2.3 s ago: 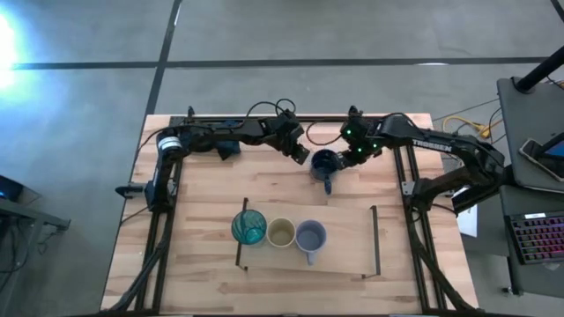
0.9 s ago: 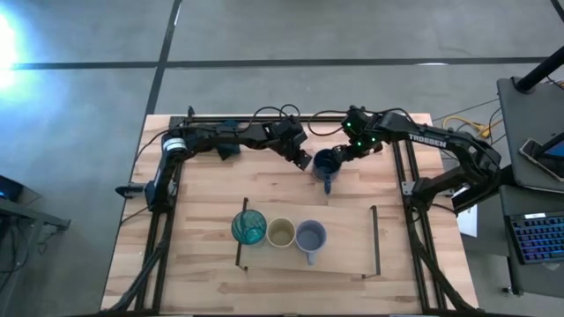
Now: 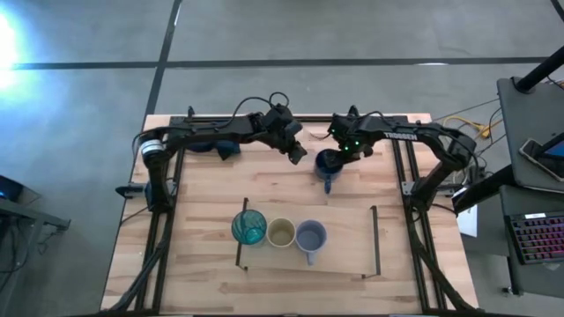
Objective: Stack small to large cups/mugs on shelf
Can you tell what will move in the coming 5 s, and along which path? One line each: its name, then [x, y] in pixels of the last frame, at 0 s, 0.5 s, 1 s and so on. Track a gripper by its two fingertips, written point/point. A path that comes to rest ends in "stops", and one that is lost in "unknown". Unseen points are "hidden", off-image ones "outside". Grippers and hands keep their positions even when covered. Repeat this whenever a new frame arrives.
dark blue mug: [329, 167] [333, 170] [336, 172] [340, 174] [346, 208] [350, 228] [349, 237] stops
robot's left gripper: [307, 152]/[307, 153] [297, 150]/[297, 151] [289, 150]/[289, 150] [286, 149]/[286, 149] stops
robot's right gripper: [336, 165]/[341, 163] [342, 164]/[342, 163] [361, 147]/[362, 147] [353, 166]/[354, 166] [360, 200]/[360, 200] [368, 222]/[368, 222] [365, 231]/[366, 231] [367, 233]/[368, 233] [368, 234]/[369, 234] [363, 236]/[364, 236] [361, 235]/[362, 235]

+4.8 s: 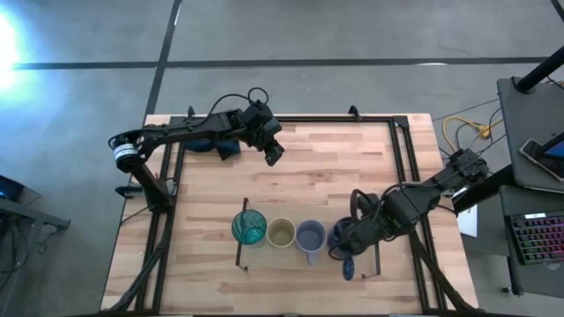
robot's left gripper: [284, 149]/[285, 149] [284, 149]/[284, 149] [284, 149]/[284, 149] [285, 150]/[286, 150] [272, 137]/[272, 137] [218, 155]/[218, 155] [216, 180]/[216, 181] [198, 166]/[197, 166] [213, 174]/[213, 175] [220, 182]/[220, 182] [223, 184]/[223, 184]
robot's right gripper: [362, 235]/[363, 235] [360, 236]/[361, 236] [358, 232]/[364, 231] [351, 190]/[357, 188] [384, 115]/[388, 111] [343, 170]/[344, 164] [365, 162]/[365, 157] [373, 152]/[374, 147] [361, 155]/[362, 152] [358, 160]/[359, 157] [358, 166]/[359, 162]

